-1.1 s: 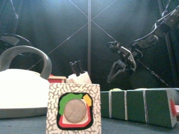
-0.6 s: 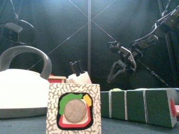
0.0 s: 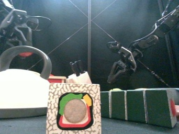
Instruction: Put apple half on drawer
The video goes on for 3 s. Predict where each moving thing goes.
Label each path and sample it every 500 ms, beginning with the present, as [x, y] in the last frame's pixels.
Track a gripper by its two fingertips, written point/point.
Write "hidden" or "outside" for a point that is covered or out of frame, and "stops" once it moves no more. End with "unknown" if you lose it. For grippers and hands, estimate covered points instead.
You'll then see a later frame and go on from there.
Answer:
red apple half: [25, 53] [44, 60] [54, 67] [55, 72] [55, 74] stops
left gripper: [20, 54]/[31, 52] [40, 61]/[51, 58] [49, 68]/[60, 66] [50, 73]/[61, 71] [50, 74]/[62, 72] [53, 71]/[63, 68] [56, 68]/[65, 63]

